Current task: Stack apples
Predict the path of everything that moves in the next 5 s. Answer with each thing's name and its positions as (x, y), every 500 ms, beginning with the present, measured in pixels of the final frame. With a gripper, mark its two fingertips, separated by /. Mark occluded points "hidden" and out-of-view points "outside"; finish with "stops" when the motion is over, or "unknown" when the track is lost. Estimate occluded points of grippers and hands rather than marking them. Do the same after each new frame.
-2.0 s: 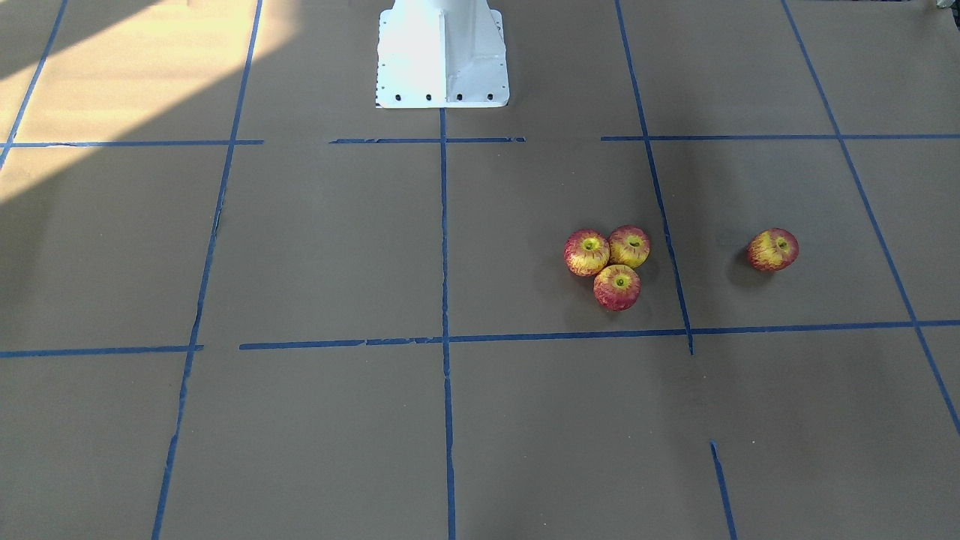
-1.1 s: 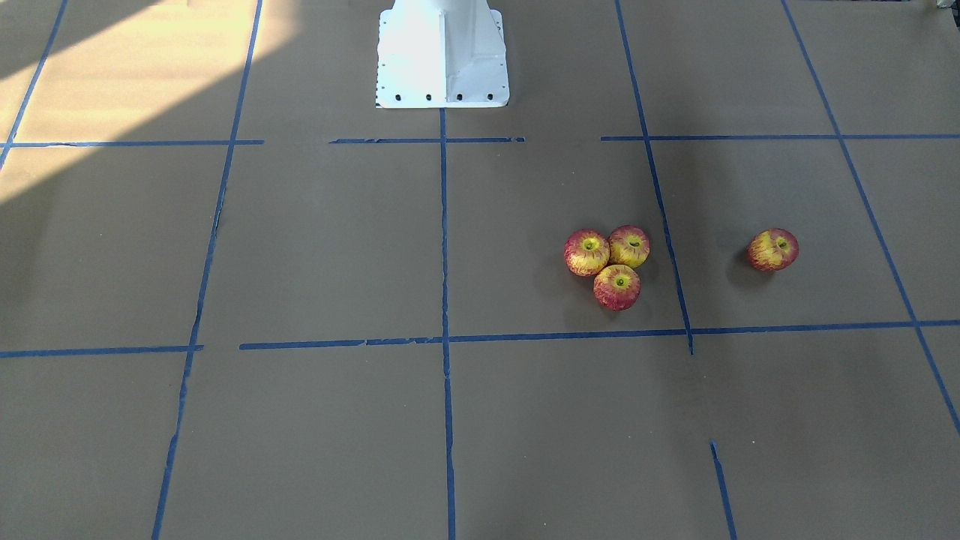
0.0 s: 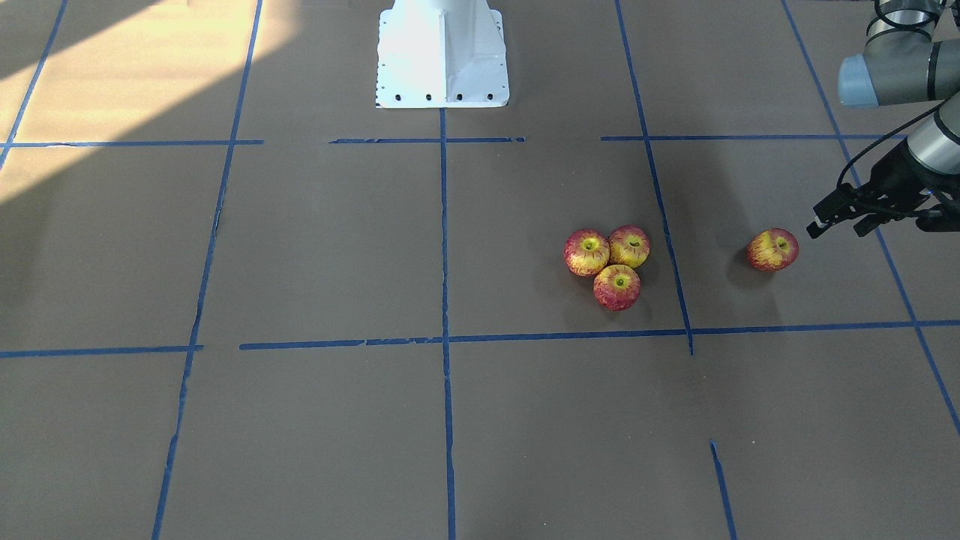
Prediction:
red-yellow apple: (773, 251) (773, 251) (773, 251) (773, 251) (768, 250) (725, 243) (681, 237) (653, 236) (636, 240) (626, 243) (626, 244)
robot's left gripper: (857, 233)/(813, 234) (813, 243)/(768, 243) (805, 248)/(760, 249) (799, 247)/(754, 249) (791, 251)/(747, 252) (776, 245)/(740, 244) (719, 237)/(681, 241) (652, 238)/(615, 242) (646, 245)/(609, 250) stops

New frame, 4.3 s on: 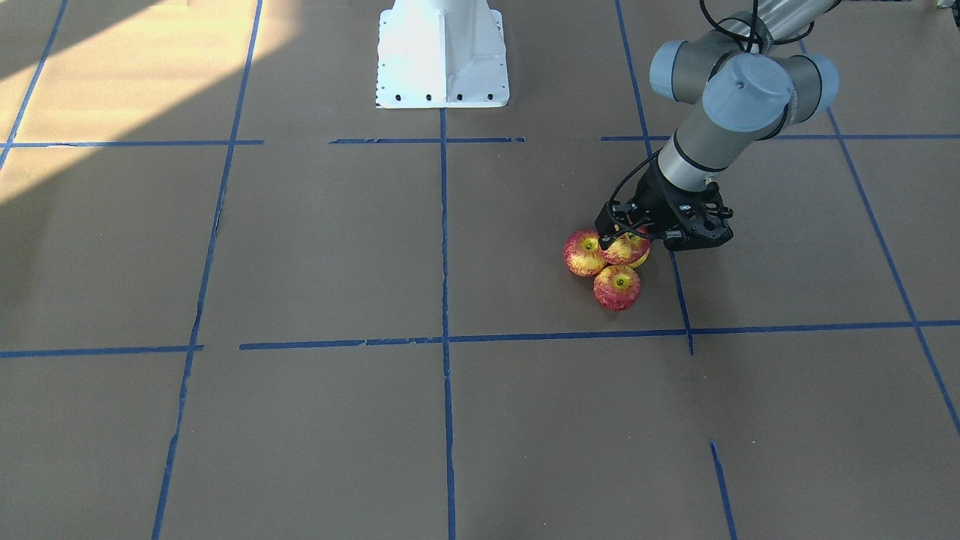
robot's left gripper: (641, 243)/(604, 247) (639, 242)/(602, 246) (641, 245)/(604, 248) (642, 246)/(605, 250) (649, 243)/(602, 248) (712, 246)/(660, 248) (881, 222)/(821, 215) outside outside stops

